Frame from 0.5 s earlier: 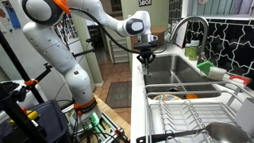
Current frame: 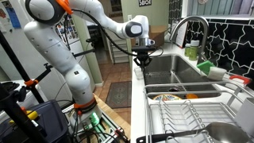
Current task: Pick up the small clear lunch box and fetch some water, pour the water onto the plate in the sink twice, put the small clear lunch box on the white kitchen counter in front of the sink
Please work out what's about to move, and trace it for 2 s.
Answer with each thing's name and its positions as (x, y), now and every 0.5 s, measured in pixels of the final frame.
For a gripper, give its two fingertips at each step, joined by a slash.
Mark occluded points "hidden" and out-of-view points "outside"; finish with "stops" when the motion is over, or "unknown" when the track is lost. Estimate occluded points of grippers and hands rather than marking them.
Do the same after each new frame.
gripper: (144, 71)/(143, 71) (141, 74)/(140, 74) (143, 74)/(140, 74) (147, 71)/(137, 71) (160, 54)/(147, 56)

